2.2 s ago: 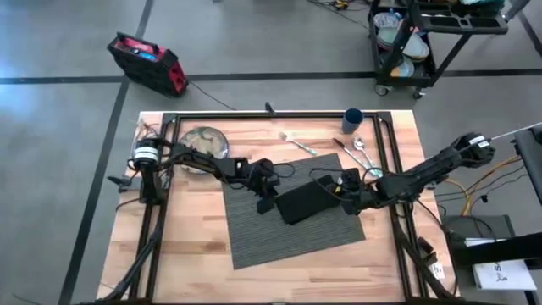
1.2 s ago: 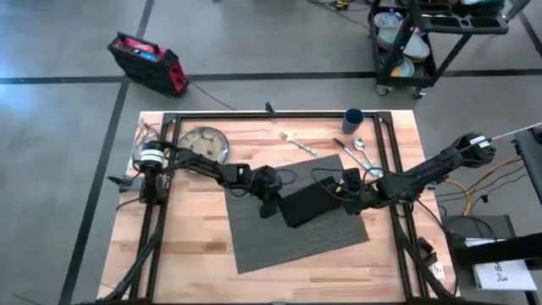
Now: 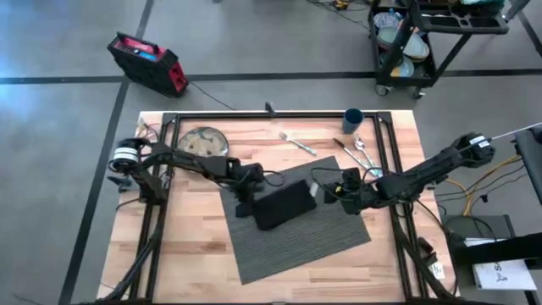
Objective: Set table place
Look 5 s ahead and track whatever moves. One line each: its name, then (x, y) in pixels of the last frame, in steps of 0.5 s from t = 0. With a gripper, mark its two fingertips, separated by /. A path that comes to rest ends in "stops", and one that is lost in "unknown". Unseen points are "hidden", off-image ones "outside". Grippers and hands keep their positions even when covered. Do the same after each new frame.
black folded napkin: (284, 205) (238, 209) (203, 231) (217, 243) (217, 252) (217, 252) (213, 252) (196, 248) (181, 237) stops
left gripper: (258, 200)/(256, 202) (217, 202)/(214, 203) (195, 224)/(192, 226) (209, 242)/(206, 244) (210, 245)/(203, 251) (213, 240)/(205, 248) (212, 246)/(204, 251) (198, 243)/(191, 247) (186, 234)/(178, 238) (187, 236)/(179, 239) (205, 225)/(199, 229)

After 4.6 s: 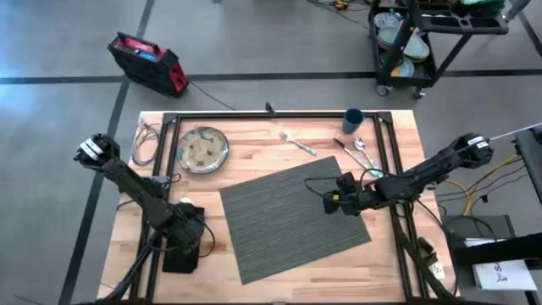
fork with pale handle: (299, 144) (299, 144) (299, 144) (299, 144) (299, 144) (299, 144) (299, 144) (299, 144) (300, 143) (288, 168) (259, 202)
left gripper: (187, 236)/(180, 240) (210, 222)/(204, 227) (229, 210)/(225, 214) (235, 203)/(233, 206) (237, 197)/(234, 201) (238, 197)/(234, 201) (234, 191)/(231, 199) (228, 180)/(227, 193) (227, 175)/(226, 189) (223, 172)/(221, 188) (220, 170)/(212, 185)
right gripper: (332, 193)/(335, 202) (338, 200)/(341, 207) (344, 208)/(347, 214) (348, 228)/(350, 231) (344, 241)/(347, 245) (330, 210)/(333, 215) (307, 154)/(313, 160) (298, 136)/(307, 143) (298, 142)/(303, 145) (288, 167)/(291, 169) (260, 202)/(262, 205)

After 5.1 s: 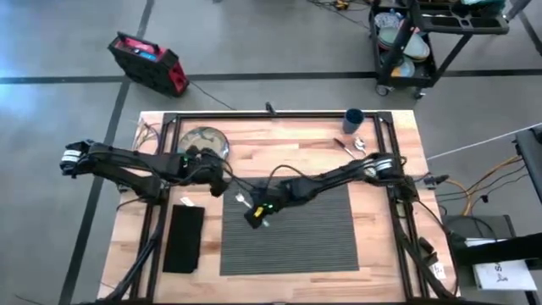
fork with pale handle: (252, 209) (244, 210) (235, 211) (232, 211) (233, 208) (235, 205) (234, 201) (228, 202) (223, 205) stops
left gripper: (219, 170)/(210, 184) (219, 178)/(208, 191) (218, 187)/(207, 198) (225, 199)/(211, 210) (232, 197)/(222, 205) (240, 198)/(230, 206) (244, 205)/(235, 211) (238, 210)/(231, 215) (231, 210)/(223, 215) (228, 208)/(221, 213) (224, 208)/(220, 211)
right gripper: (253, 209)/(256, 212) (250, 203)/(254, 208) (246, 197)/(253, 204) (282, 186)/(288, 194) (314, 181)/(319, 189) (319, 181)/(325, 189) stops

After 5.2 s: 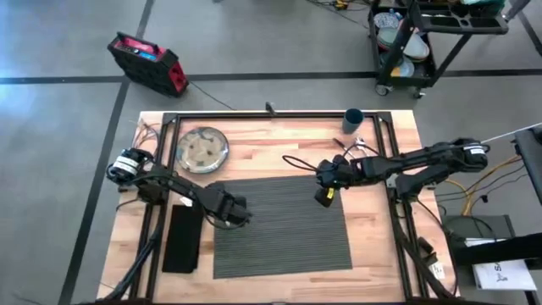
fork with pale handle: (218, 205) (209, 205) (190, 225) (184, 232) (182, 234) stops
left gripper: (223, 208)/(219, 210) (213, 208)/(209, 210) (192, 229)/(189, 230) (186, 235)/(182, 235) (184, 236)/(181, 236) (183, 237)/(179, 237) (182, 237)/(179, 237) (184, 238)/(178, 238) (186, 238)/(177, 238) (188, 238)/(176, 239) (191, 233)/(180, 235)

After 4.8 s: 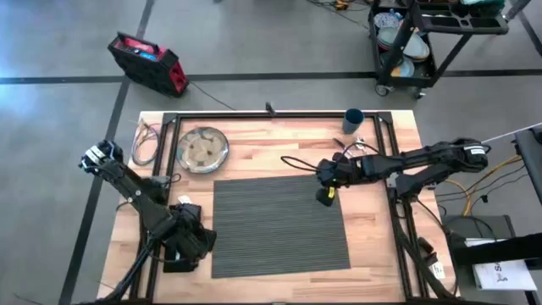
left gripper: (189, 237)/(177, 238) (195, 228)/(184, 231) (213, 210)/(203, 215) (231, 191)/(222, 199) (249, 173)/(241, 182) (261, 180)/(253, 190) stops
right gripper: (323, 179)/(329, 187) (318, 174)/(324, 182) (326, 166)/(332, 175) (334, 159)/(340, 167) (341, 152)/(348, 160) (339, 153)/(346, 162) (346, 143)/(353, 151) (350, 151)/(358, 158) (352, 155)/(359, 161) stops

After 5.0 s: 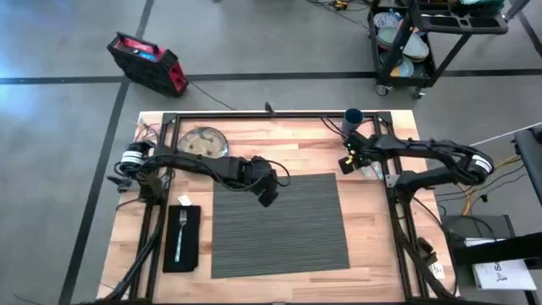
knife with pale handle: (355, 158) (363, 159) (366, 160) (367, 160) (365, 161) (361, 162) (355, 166) (353, 171) stops
left gripper: (264, 183)/(257, 192) (260, 183)/(252, 192) (255, 186)/(247, 195) (252, 192)/(245, 201) (252, 197)/(244, 206) (251, 201)/(244, 210) (251, 203)/(243, 213) (251, 203)/(243, 213) (251, 204)/(243, 214) stops
right gripper: (354, 158)/(357, 160) (360, 158)/(363, 164) (362, 161)/(366, 169) (363, 160)/(366, 166) (362, 159)/(364, 164) (359, 160)/(361, 165) (354, 165)/(356, 169) (355, 172)/(357, 179) (352, 172)/(356, 180) (351, 172)/(354, 177) (349, 173)/(351, 176)

